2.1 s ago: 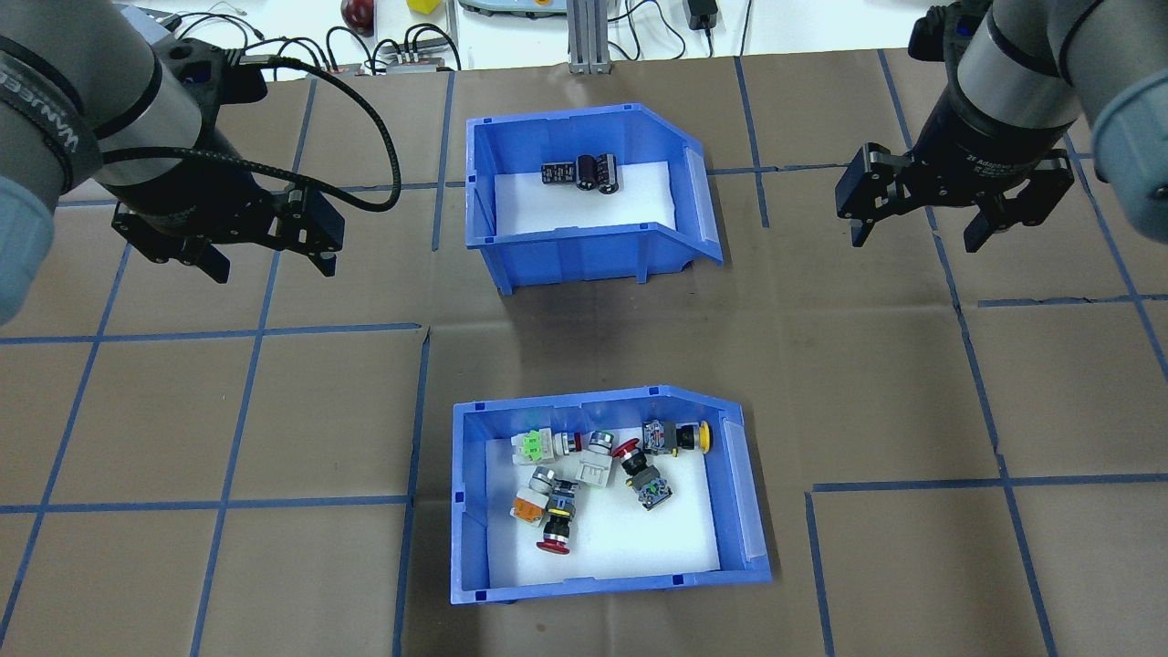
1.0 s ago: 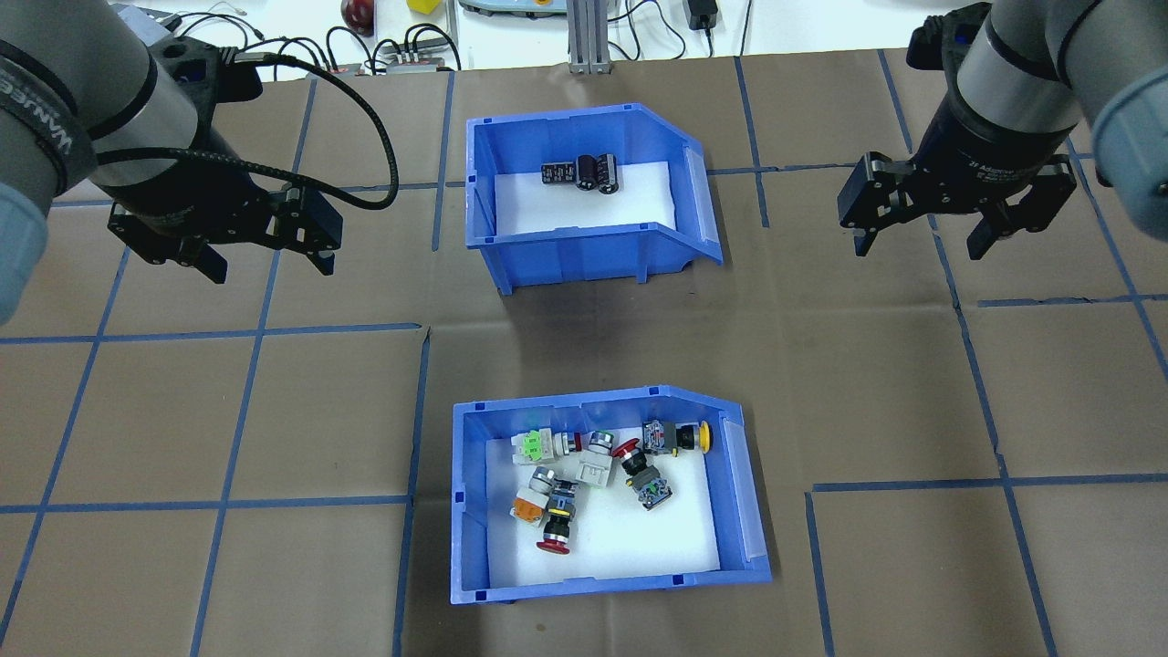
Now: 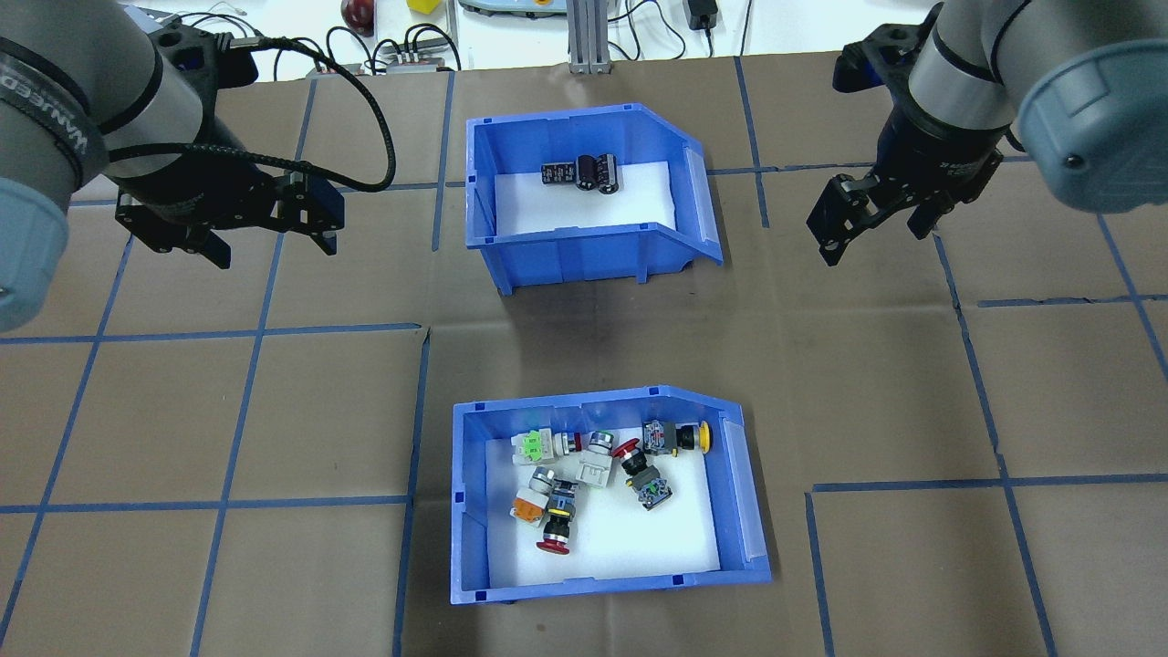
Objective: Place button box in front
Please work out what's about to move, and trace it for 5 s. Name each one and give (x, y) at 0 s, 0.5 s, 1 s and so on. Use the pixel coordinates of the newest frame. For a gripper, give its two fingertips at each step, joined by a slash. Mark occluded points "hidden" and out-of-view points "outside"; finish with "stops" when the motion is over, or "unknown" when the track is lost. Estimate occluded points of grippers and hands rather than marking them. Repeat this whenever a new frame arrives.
blue bin with push buttons: (608, 495) (608, 495) (608, 495) (608, 495) (608, 495) (608, 495) (608, 495) (608, 495) (607, 489) (611, 469) (595, 409)
blue bin with black capacitors: (591, 197) (591, 197) (591, 197) (591, 197) (591, 197) (591, 197) (592, 192) (612, 170) (724, 145) (839, 145) (926, 165)
left gripper: (224, 265)/(330, 252) (278, 362)/(369, 301) (369, 507)/(426, 408) (468, 595)/(495, 484) (534, 637)/(542, 523) (556, 642)/(561, 545) (562, 622)/(565, 570) (556, 603)/(558, 584) (555, 593)/(557, 578) (559, 571)/(561, 556) (540, 511)/(542, 496)
right gripper: (830, 263)/(918, 235) (785, 250)/(845, 198) (702, 247)/(723, 168) (623, 251)/(626, 169) (567, 260)/(563, 179) (555, 279)/(550, 204) (559, 257)/(555, 218) (584, 219)/(582, 202) (706, 183)/(705, 166) (835, 178)/(834, 162) (935, 201)/(935, 184)

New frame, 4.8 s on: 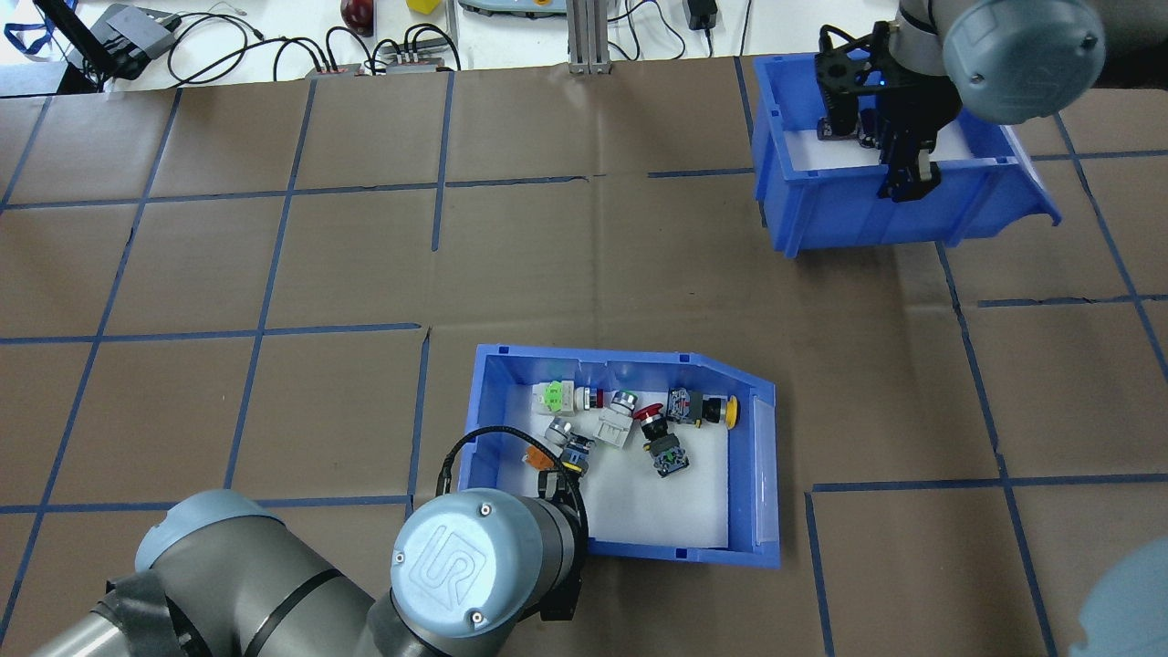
blue bin with push buttons: (617, 453) (574, 355) (570, 253) (595, 190) (617, 176) (637, 191) (637, 196) (633, 197) stops
blue bin with black capacitors: (898, 152) (953, 182) (966, 212) (971, 217) (971, 218) (965, 226) (964, 242) (960, 271) (960, 305) (942, 336) (900, 350)
left gripper: (562, 553)/(564, 538) (521, 453)/(523, 439) (531, 331)/(531, 317) (568, 264)/(567, 249) (588, 243)/(586, 229) (607, 253)/(605, 238) (605, 257)/(603, 242) (601, 261)/(597, 236) (589, 280)/(584, 209) (517, 286)/(545, 210) (419, 254)/(494, 195)
right gripper: (902, 184)/(902, 168) (969, 222)/(969, 205) (990, 261)/(990, 245) (1004, 265)/(1004, 248) (1003, 265)/(1003, 249) (998, 274)/(998, 258) (997, 292)/(997, 276) (995, 331)/(995, 315) (988, 369)/(988, 352) (954, 409)/(954, 392) (900, 428)/(900, 412)

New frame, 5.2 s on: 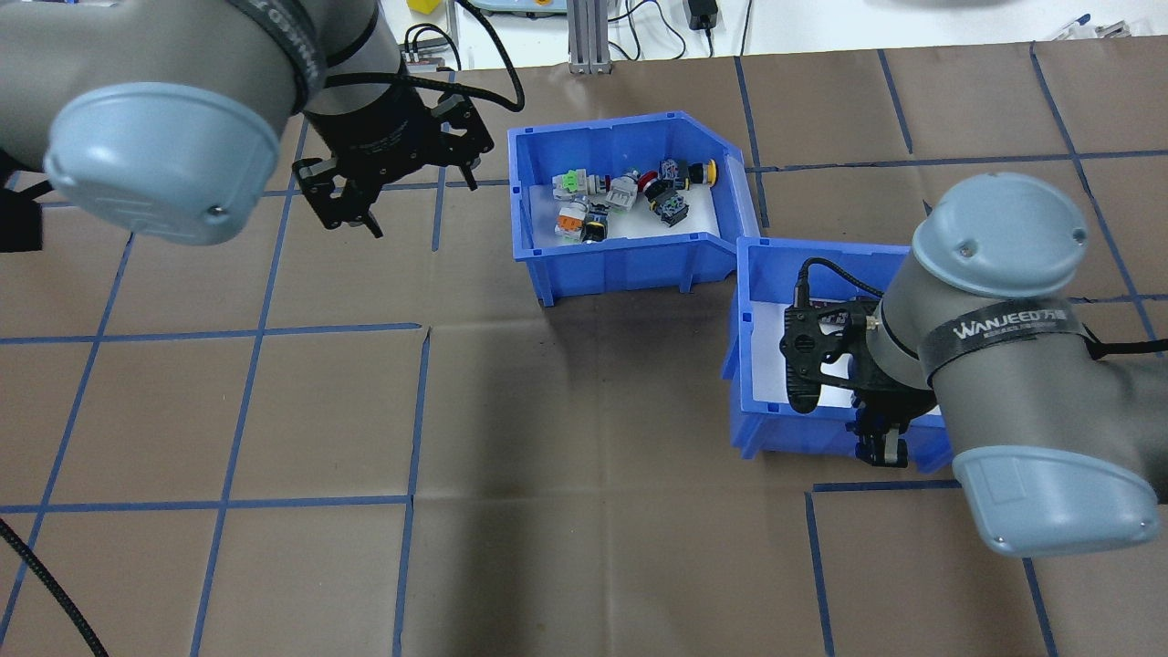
blue bin with black capacitors: (880, 352) (808, 367) (726, 380) (682, 403) (679, 413) (682, 423) stops
left gripper: (378, 235)/(473, 186) (308, 250)/(421, 237) (293, 298)/(406, 300) (276, 305)/(388, 309) (245, 300)/(356, 303) (245, 304)/(354, 310) (252, 328)/(360, 335) (255, 336)/(365, 341) (257, 337)/(365, 341) (254, 330)/(363, 336) (244, 320)/(355, 326)
right gripper: (876, 433)/(876, 416) (798, 457)/(798, 440) (698, 483)/(698, 466) (629, 502)/(629, 485) (617, 513)/(617, 488) (620, 537)/(620, 470) (673, 520)/(682, 425) (716, 470)/(750, 374) (790, 380)/(850, 306) (849, 299)/(951, 268) (839, 237)/(949, 234)

